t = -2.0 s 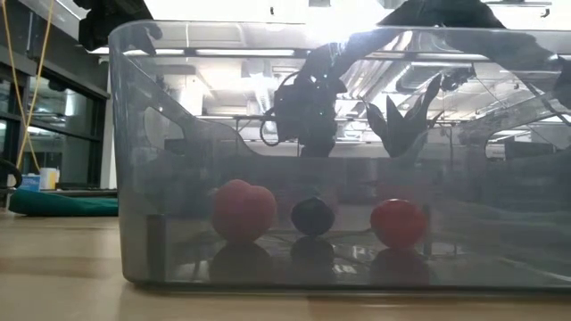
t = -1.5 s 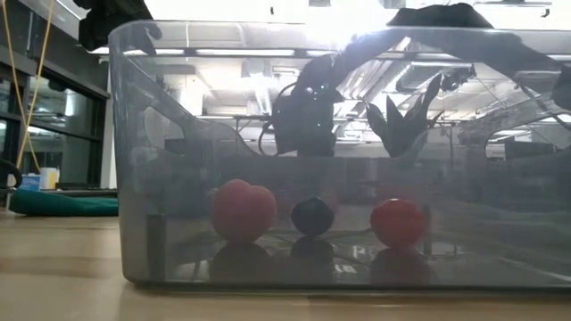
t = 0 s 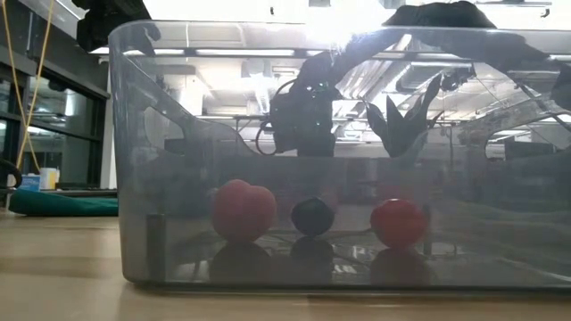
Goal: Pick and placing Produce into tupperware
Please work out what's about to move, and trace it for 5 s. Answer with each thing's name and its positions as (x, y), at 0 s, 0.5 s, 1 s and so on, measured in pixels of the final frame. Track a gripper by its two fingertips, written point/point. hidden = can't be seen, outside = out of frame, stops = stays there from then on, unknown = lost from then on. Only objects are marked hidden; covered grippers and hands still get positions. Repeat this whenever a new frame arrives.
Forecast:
green bell pepper: (308, 192) (308, 192) (302, 172) (289, 154) (277, 139) (269, 128) (267, 93) (277, 51) hidden hidden hidden
robot's left gripper: (154, 56)/(159, 43) (153, 57)/(158, 44) (153, 57)/(158, 44) (153, 57)/(158, 44) (147, 63)/(152, 51) (143, 66)/(147, 55) (134, 70)/(138, 59) (132, 70)/(135, 58) (133, 68)/(137, 55) (134, 67)/(140, 53) (140, 62)/(146, 46)
robot's right gripper: (313, 193)/(311, 197) (316, 193)/(315, 197) (300, 175)/(300, 180) (278, 140)/(281, 146) (279, 133)/(283, 142) (273, 125)/(275, 135) (270, 88)/(272, 102) (274, 45)/(276, 63) outside/(309, 8) outside outside

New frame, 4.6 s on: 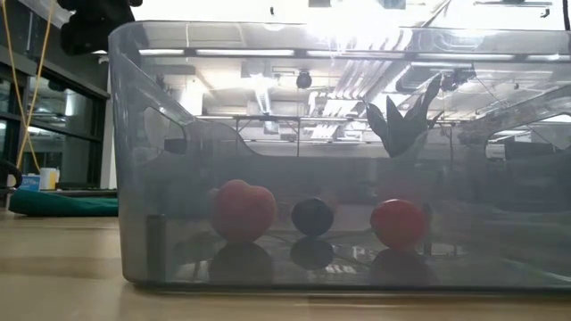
green bell pepper: hidden hidden hidden hidden hidden (335, 12) (345, 87) (374, 118) (386, 131) (391, 135) (404, 148)
robot's left gripper: (137, 64)/(143, 50) (140, 62)/(146, 46) (136, 61)/(141, 45) (127, 59)/(132, 41) (125, 59)/(128, 40) (124, 58)/(126, 39) (121, 58)/(122, 39) (117, 62)/(117, 43) stops
robot's right gripper: outside outside outside outside outside outside/(346, 29) (380, 66)/(365, 105) (408, 108)/(398, 136) (408, 119)/(408, 143) (419, 131)/(422, 153) (428, 148)/(435, 162)

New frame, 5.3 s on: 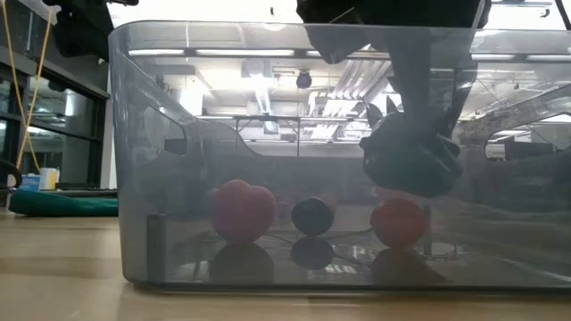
green bell pepper: (410, 155) (407, 168) (411, 200) stops
robot's left gripper: (115, 63)/(115, 45) (115, 63)/(114, 46) (115, 63)/(114, 46) (115, 63)/(114, 46) (115, 63)/(114, 46) (119, 61)/(117, 43) (171, 35)/(168, 21) (189, 18)/(188, 5) (197, 19)/(198, 8) (204, 66)/(211, 56) (197, 91)/(207, 85)
robot's right gripper: (430, 149)/(437, 162) (421, 148)/(430, 163) (412, 142)/(421, 161) (338, 44)/(359, 91) outside outside outside/(366, 10) outside/(363, 16) outside outside/(420, 3) outside/(419, 7)

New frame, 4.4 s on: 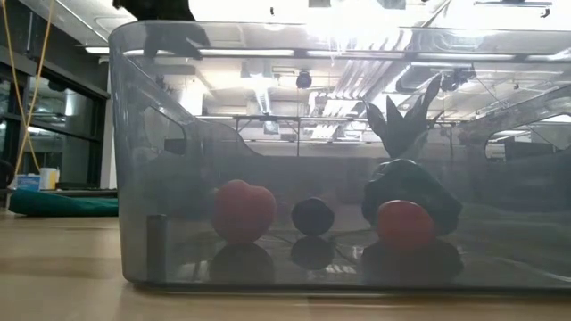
robot's left gripper: (203, 57)/(209, 47) (197, 88)/(207, 82) (194, 111)/(205, 107) (194, 128)/(206, 125) (193, 131)/(208, 126) (189, 152)/(212, 149) (200, 170)/(221, 167) (202, 176)/(225, 173) (203, 176)/(226, 172) (201, 190)/(225, 186) (202, 196)/(225, 194)

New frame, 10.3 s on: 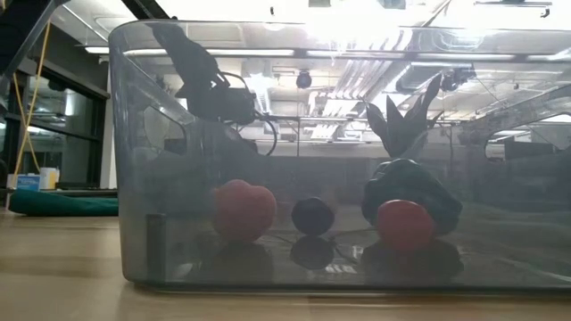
orange-brown potato: (223, 194) (223, 194) (228, 185) (242, 152) (249, 119) (262, 89) hidden hidden hidden hidden hidden
robot's left gripper: (205, 197)/(222, 195) (206, 197)/(223, 194) (209, 189)/(226, 187) (236, 148)/(250, 143) (243, 121)/(256, 112) (256, 103)/(267, 85) (267, 62)/(273, 33) outside outside outside outside
robot's right gripper: outside outside outside outside outside outside outside outside outside outside outside/(425, 4)

